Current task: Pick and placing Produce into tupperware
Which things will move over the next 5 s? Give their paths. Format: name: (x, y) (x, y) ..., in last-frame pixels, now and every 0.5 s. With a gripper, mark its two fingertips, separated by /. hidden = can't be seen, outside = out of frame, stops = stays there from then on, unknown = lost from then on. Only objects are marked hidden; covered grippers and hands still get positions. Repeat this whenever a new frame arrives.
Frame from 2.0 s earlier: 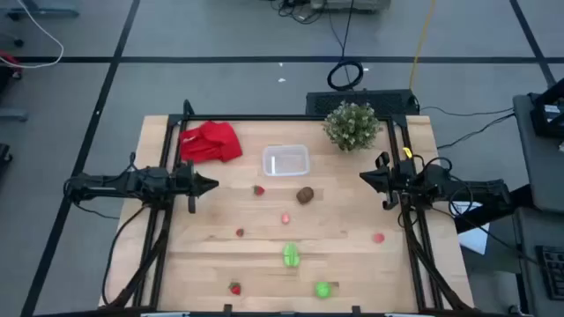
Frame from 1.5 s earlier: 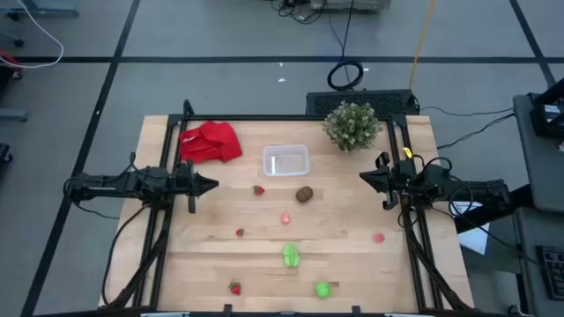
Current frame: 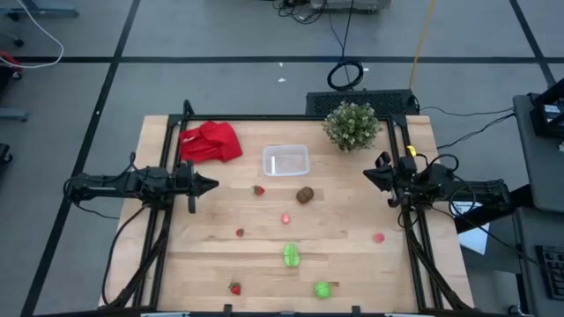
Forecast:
robot's left gripper: (219, 184)/(219, 186) (218, 175)/(218, 177) (218, 174)/(218, 176) (215, 167)/(216, 169) (207, 158)/(208, 160) (218, 159)/(219, 161) stops
robot's right gripper: (360, 175)/(360, 175) (361, 175)/(361, 175) (362, 173)/(362, 173) (343, 183)/(343, 183) (314, 173)/(314, 173) (316, 166)/(316, 166) (312, 182)/(312, 182) (301, 184)/(301, 181) (302, 187)/(301, 180) (302, 204)/(298, 190) (303, 208)/(298, 195)

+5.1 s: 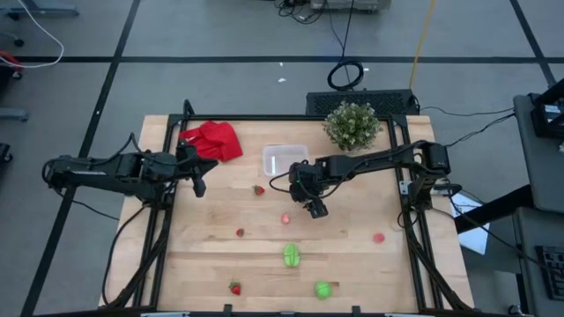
robot's right gripper: (303, 207)/(298, 194) (303, 203)/(299, 190) (303, 205)/(299, 193) (303, 204)/(299, 192) (313, 205)/(307, 193) (316, 203)/(307, 191) (319, 204)/(310, 193) (316, 207)/(307, 196) (315, 213)/(306, 202) (312, 214)/(304, 202) (311, 217)/(302, 205)

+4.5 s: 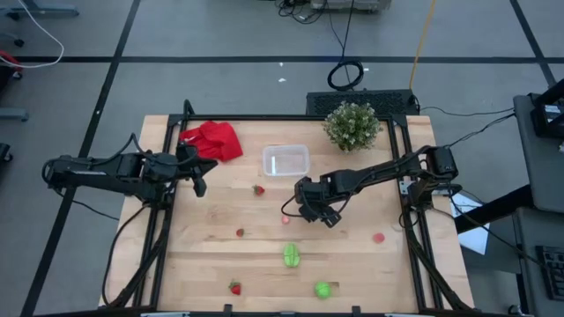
robot's right gripper: (312, 214)/(304, 202) (311, 217)/(302, 205) (312, 217)/(303, 206) (311, 214)/(302, 203) (302, 210)/(294, 198) (304, 214)/(296, 204) (308, 216)/(300, 205) (308, 225)/(301, 212) (306, 230)/(301, 216) (309, 228)/(304, 214) (317, 222)/(310, 205)

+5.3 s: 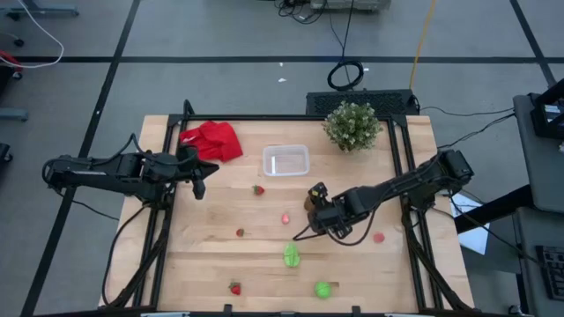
robot's right gripper: (324, 218)/(314, 202) (320, 214)/(309, 199) (319, 212)/(308, 197) (319, 212)/(308, 198) (315, 212)/(305, 197) (315, 211)/(305, 196) (315, 214)/(306, 198) (319, 215)/(310, 200) (319, 215)/(310, 200) (318, 214)/(311, 200) (315, 212)/(310, 202)

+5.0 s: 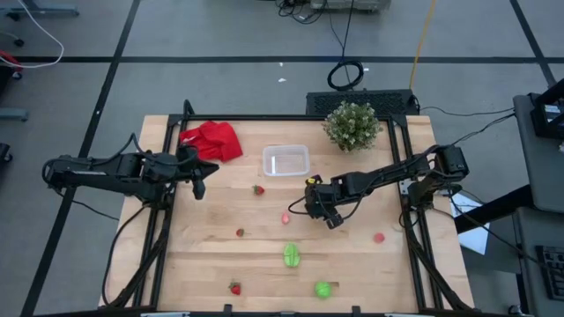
robot's right gripper: (315, 212)/(310, 202) (316, 211)/(311, 202) (319, 213)/(314, 201) (321, 213)/(316, 202) (322, 214)/(317, 202) (322, 215)/(316, 201) (323, 215)/(318, 201) (325, 215)/(320, 200) stops

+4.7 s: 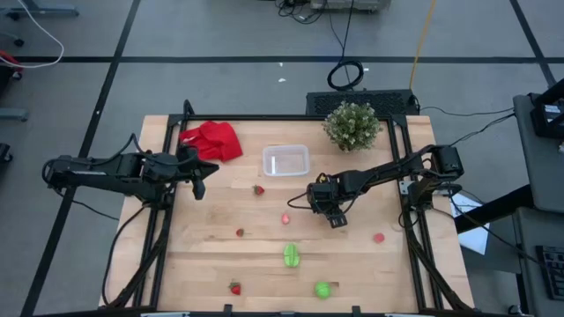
robot's right gripper: (326, 213)/(322, 201) (326, 213)/(322, 201) (316, 203)/(313, 191) (295, 174)/(293, 161) (286, 158)/(285, 146) (286, 162)/(284, 150) (288, 164)/(286, 151) stops

